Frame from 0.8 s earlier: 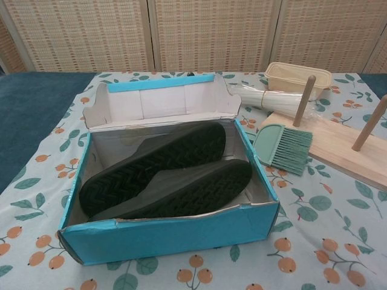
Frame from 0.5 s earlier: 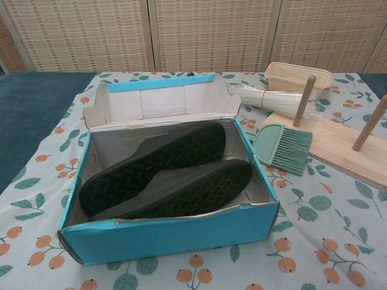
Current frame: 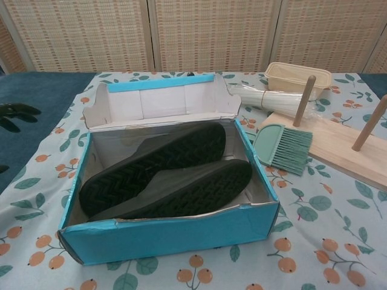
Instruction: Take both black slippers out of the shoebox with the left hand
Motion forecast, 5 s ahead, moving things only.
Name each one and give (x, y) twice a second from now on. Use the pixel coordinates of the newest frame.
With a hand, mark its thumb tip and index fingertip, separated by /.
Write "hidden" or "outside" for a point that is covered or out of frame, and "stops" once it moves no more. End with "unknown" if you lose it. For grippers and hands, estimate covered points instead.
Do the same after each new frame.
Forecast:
black slipper: (152, 166) (152, 166) (152, 165) (151, 165) (150, 163) (148, 144) (99, 87) (27, 61) (0, 102) (0, 130) (3, 139)
black slipper: (174, 195) (174, 195) (174, 194) (173, 194) (171, 192) (170, 186) (170, 182) stops
blue shoebox: (168, 172) (168, 172) (167, 172) (167, 172) (165, 170) (163, 163) (163, 159) stops
five-fingered robot hand: (8, 167)/(40, 112) (79, 162)/(105, 107) (113, 171)/(135, 118) (123, 179)/(144, 128) (129, 176)/(143, 139) (126, 149)/(134, 124) (72, 92)/(79, 65) outside outside outside outside

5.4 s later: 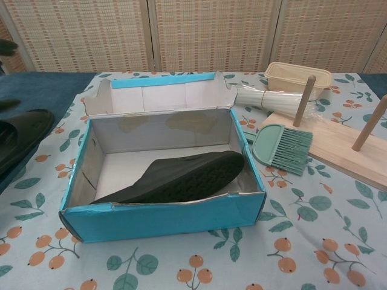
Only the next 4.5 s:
black slipper: (7, 146) (7, 146) (7, 146) (7, 146) (7, 146) (7, 146) (7, 146) (7, 146) (8, 145) (18, 147)
black slipper: (170, 182) (170, 182) (170, 182) (164, 189) (158, 177) (155, 136) (108, 91) (31, 90) (0, 99) (0, 113)
blue shoebox: (163, 159) (163, 159) (163, 159) (161, 166) (165, 174) (159, 182) (151, 195) stops
five-fingered robot hand: (19, 101)/(18, 46) (116, 168)/(130, 113) (158, 190)/(164, 130) (163, 201)/(167, 154) (163, 187)/(168, 147) (153, 149)/(165, 103) (104, 110)/(119, 61) outside outside (57, 92)/(28, 75)

